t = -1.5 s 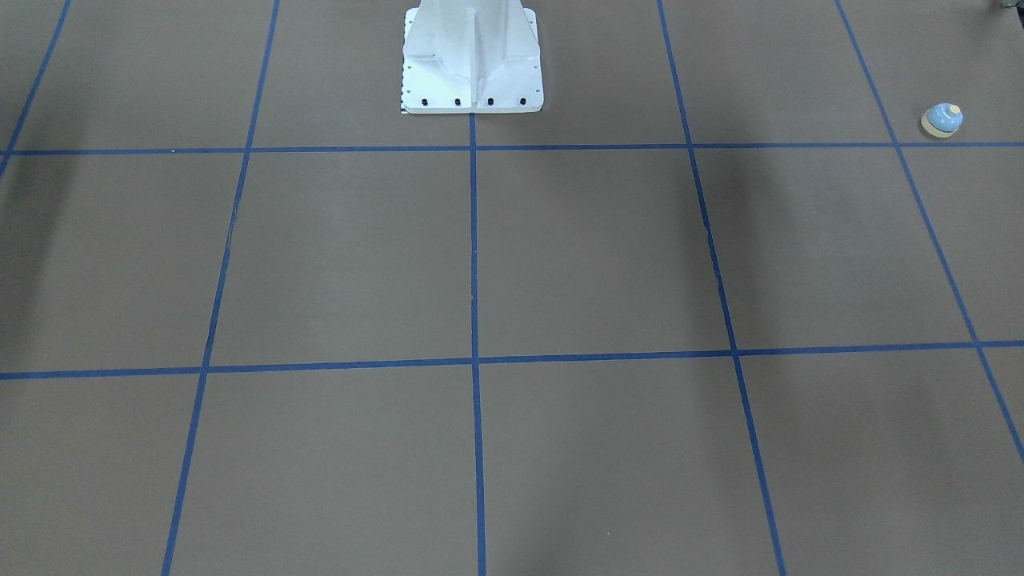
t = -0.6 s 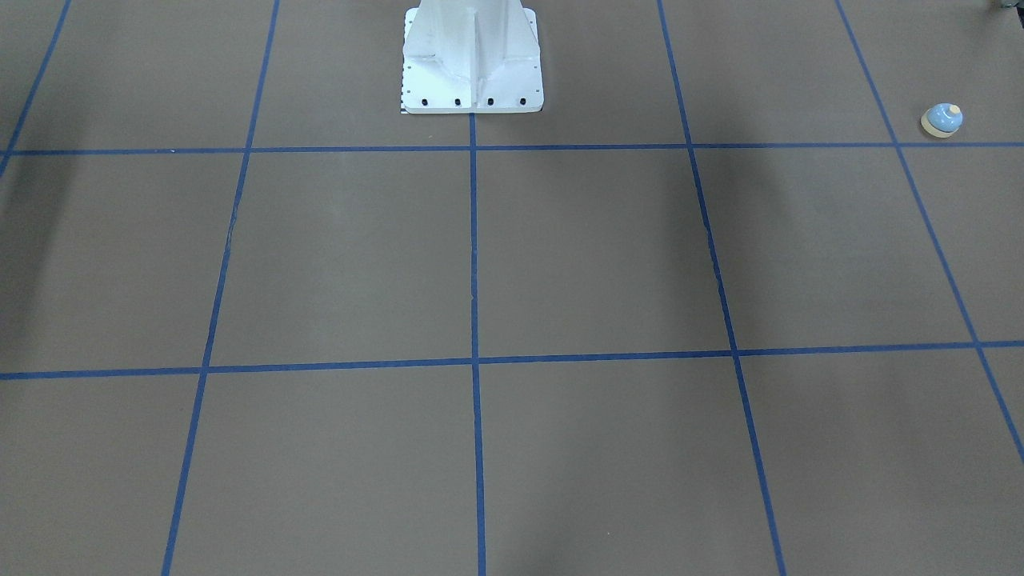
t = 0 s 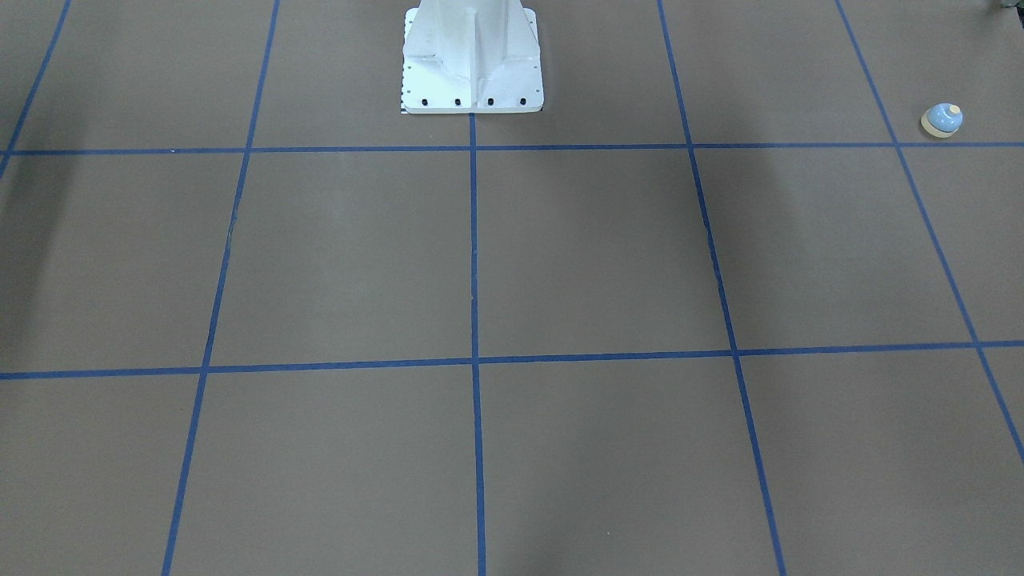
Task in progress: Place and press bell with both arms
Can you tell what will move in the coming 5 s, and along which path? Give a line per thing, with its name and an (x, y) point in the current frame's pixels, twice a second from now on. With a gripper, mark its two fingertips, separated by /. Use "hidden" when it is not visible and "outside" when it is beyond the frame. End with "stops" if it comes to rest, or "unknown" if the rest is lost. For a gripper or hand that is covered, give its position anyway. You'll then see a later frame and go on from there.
robot's left gripper: outside (1005, 45)/(949, 94) (912, 33)/(891, 89) (895, 41)/(899, 91) (936, 61)/(947, 104) (950, 63)/(966, 104) (954, 73)/(971, 112) (945, 89)/(961, 127) (945, 95)/(961, 133) (945, 101)/(960, 139) (954, 104)/(968, 137)

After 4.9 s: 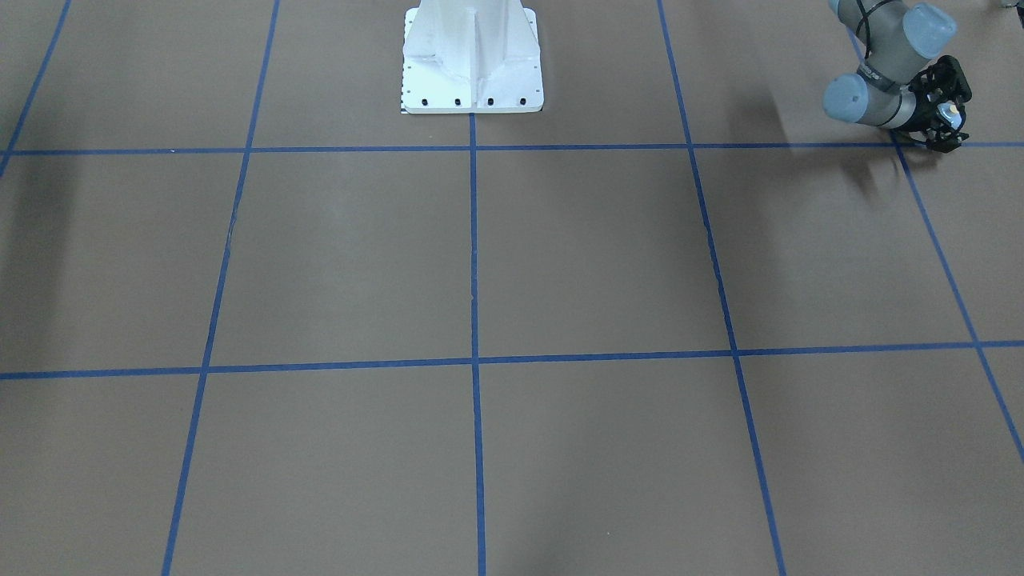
small blue bell: (944, 118) (961, 110) (979, 102) (952, 137) (882, 218) (811, 298) (675, 318) (558, 324) (506, 332) (491, 334) (477, 335)
robot's left gripper: (951, 102)/(966, 138) (961, 107)/(972, 132) (981, 90)/(989, 117) (1017, 101)/(1019, 133) outside/(1010, 233) (890, 304)/(857, 331) (692, 336)/(649, 340) (569, 339)/(526, 338) (519, 356)/(479, 355) (503, 355)/(464, 353) (494, 351)/(454, 349)

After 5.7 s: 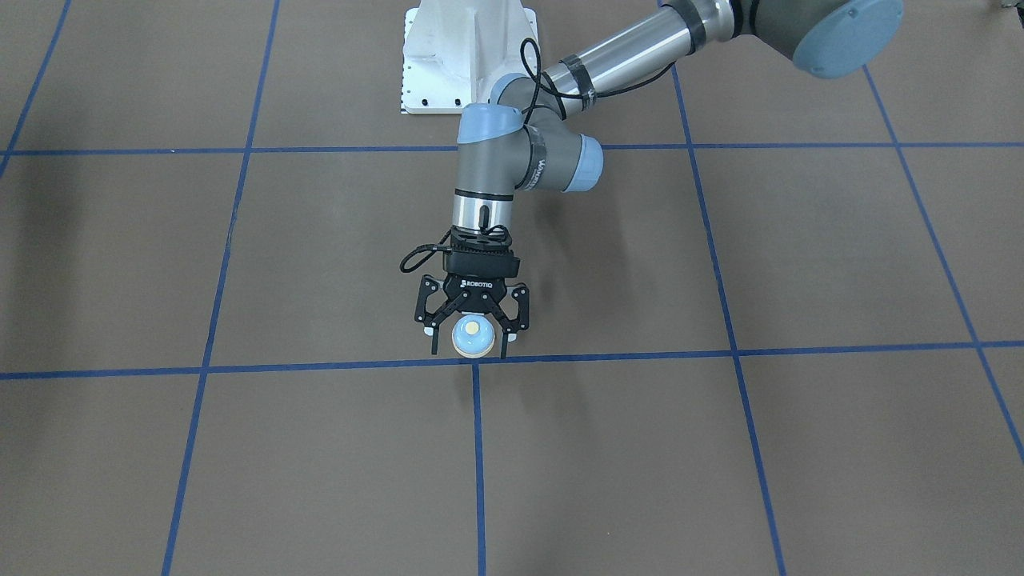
robot's left gripper: (500, 357)/(438, 352) (620, 425)/(554, 419) (795, 431)/(728, 425) (896, 379)/(828, 371) (938, 344)/(870, 335) stops
robot's right gripper: outside outside (224, 316)/(148, 325) (413, 334)/(353, 334) (477, 328)/(470, 328) (481, 337)/(481, 337) (472, 338)/(472, 338) stops

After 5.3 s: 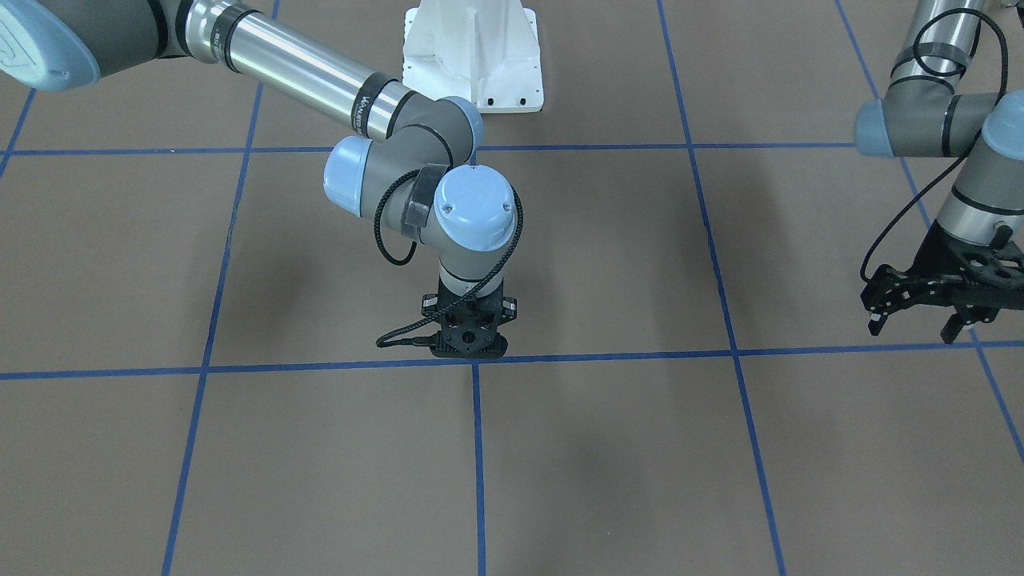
robot's left gripper: (942, 341)/(874, 333) (942, 341)/(874, 332) (959, 327)/(892, 318) outside/(1004, 273) outside/(1018, 198) outside stops
robot's right gripper: (470, 335)/(470, 335) (475, 338)/(464, 337) (347, 325)/(287, 330) (93, 303)/(4, 321) outside outside outside outside stops

